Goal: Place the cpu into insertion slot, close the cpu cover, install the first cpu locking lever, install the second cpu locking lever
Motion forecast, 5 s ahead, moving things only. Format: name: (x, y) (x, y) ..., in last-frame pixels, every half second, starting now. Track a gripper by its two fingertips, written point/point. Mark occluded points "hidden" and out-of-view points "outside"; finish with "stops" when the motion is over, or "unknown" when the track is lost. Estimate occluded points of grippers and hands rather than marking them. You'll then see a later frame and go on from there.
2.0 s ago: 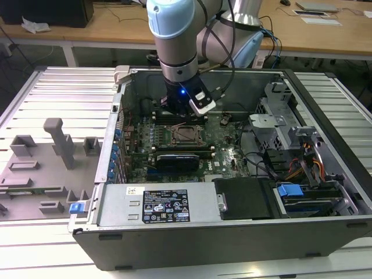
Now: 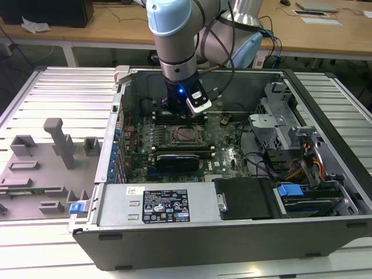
metal cpu locking lever: (177, 125) (177, 125) (177, 125) (177, 125) (177, 125) (178, 127) (179, 129) (179, 130) stops
gripper: (190, 123)/(190, 123) (190, 124)/(190, 124) (190, 124)/(190, 124) (190, 122)/(190, 122) (191, 121)/(190, 121) (189, 123)/(189, 123) (187, 125)/(187, 125) (186, 128)/(186, 128) (186, 133)/(186, 133) (186, 133)/(186, 133) (186, 129)/(186, 129)

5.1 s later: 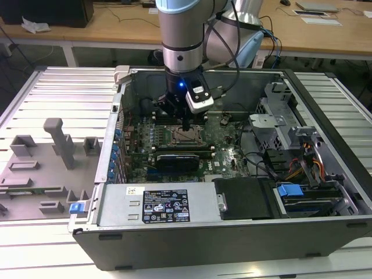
gripper: (187, 128)/(186, 128) (187, 128)/(186, 128) (187, 128)/(186, 128) (187, 128)/(186, 128) (187, 127)/(186, 127) (187, 125)/(187, 125) (187, 126)/(187, 126) (187, 128)/(187, 128) (187, 131)/(187, 131) (187, 133)/(186, 133) (185, 136)/(185, 136)

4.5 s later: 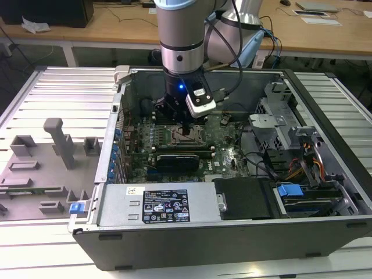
metal cpu locking lever: (181, 134) (180, 135) (179, 135) (178, 135) (176, 135) (175, 136) stops
gripper: (187, 133)/(186, 133) (185, 136)/(185, 136) (184, 137)/(184, 137) (181, 138)/(181, 138) (179, 140)/(179, 140) (177, 139)/(177, 139) (175, 140)/(175, 140) (173, 140)/(173, 140) (172, 142)/(171, 142) stops

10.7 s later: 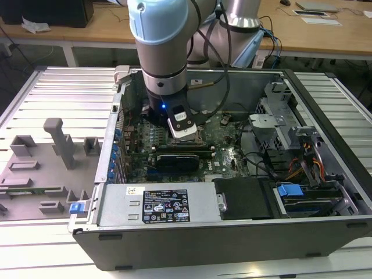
gripper: (173, 135)/(173, 135) (174, 130)/(174, 130) (175, 129)/(175, 129) (178, 132)/(178, 132) (181, 135)/(181, 135) (180, 137)/(180, 137) (177, 139)/(176, 139) (175, 141)/(174, 141) (173, 141)/(173, 141) stops

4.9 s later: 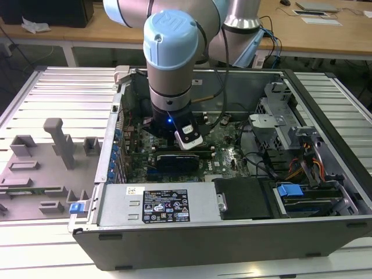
gripper: (171, 143)/(171, 143) (171, 142)/(171, 142) (171, 136)/(171, 136) (175, 134)/(175, 134) (182, 135)/(181, 135) (185, 135)/(185, 135) (187, 131)/(186, 131) stops

